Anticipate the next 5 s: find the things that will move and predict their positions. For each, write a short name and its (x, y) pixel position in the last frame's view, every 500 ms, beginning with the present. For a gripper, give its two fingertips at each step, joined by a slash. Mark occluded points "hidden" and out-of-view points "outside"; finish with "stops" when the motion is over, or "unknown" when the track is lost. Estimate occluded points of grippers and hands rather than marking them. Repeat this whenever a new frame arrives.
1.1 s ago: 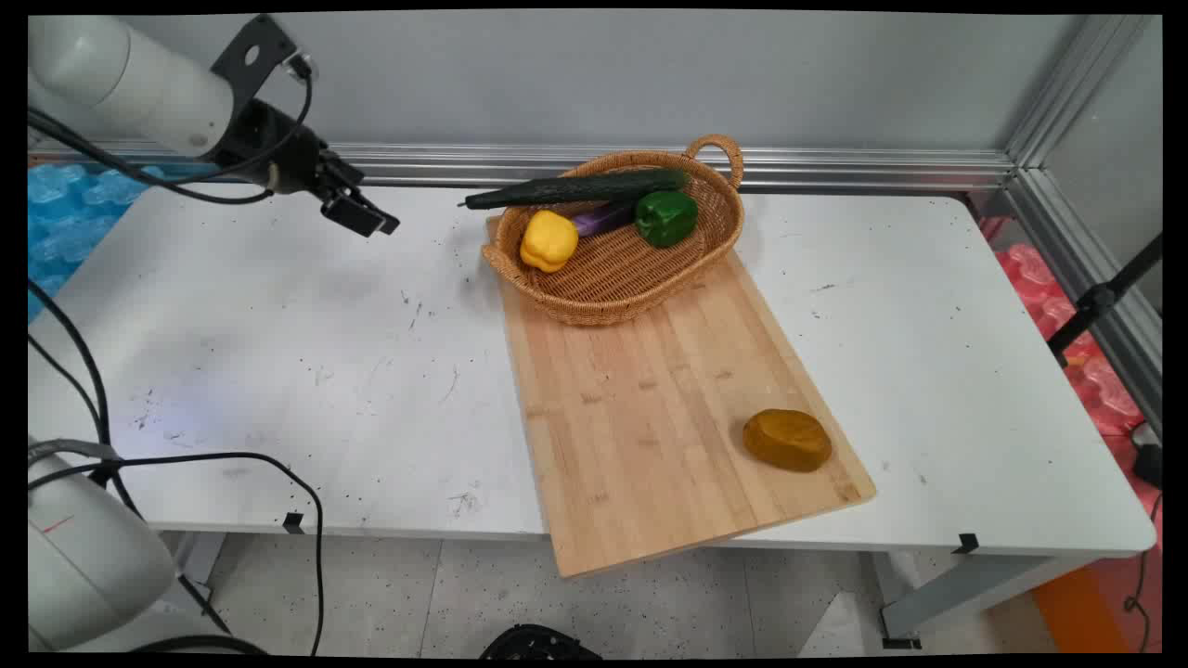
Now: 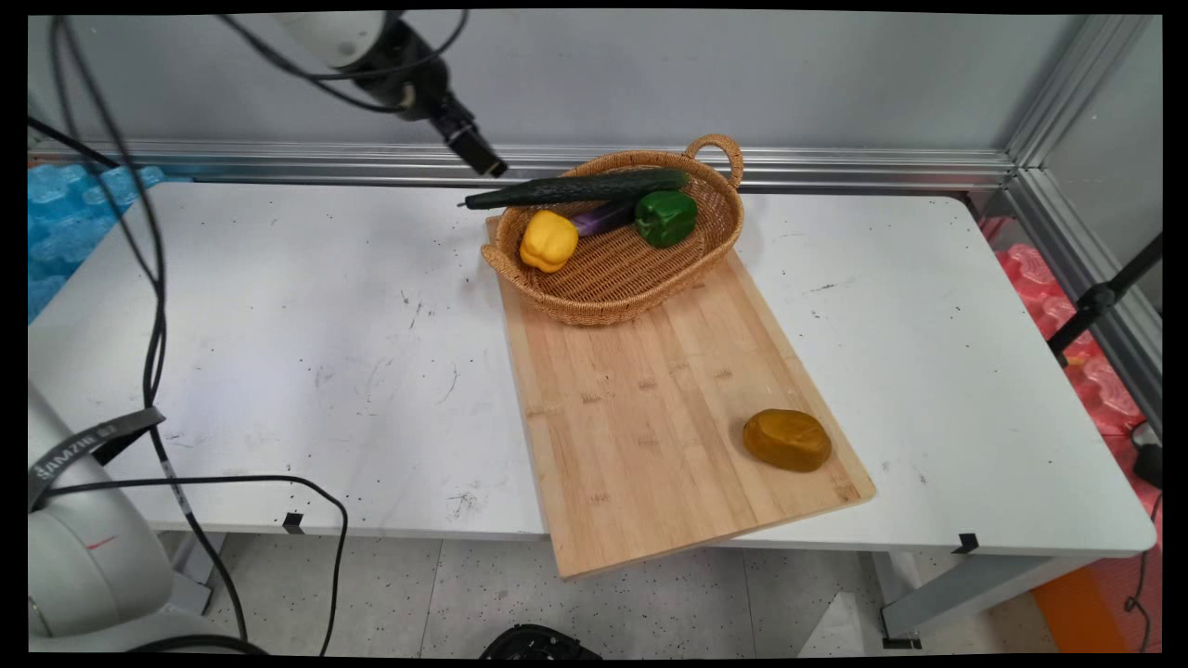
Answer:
dark green cucumber: (585, 187) (585, 187) (585, 187) (586, 191) (587, 178) (587, 161) (597, 175) (622, 238) (636, 286) (646, 331) (655, 369)
robot gripper: (488, 173)/(503, 171) (558, 176)/(566, 172) (598, 200)/(594, 187) (599, 197)/(592, 184) (601, 182)/(595, 169) (602, 163)/(599, 150) (614, 178)/(612, 163) (642, 241)/(637, 224) (658, 289)/(651, 272) (670, 333)/(661, 317) (681, 371)/(670, 356)

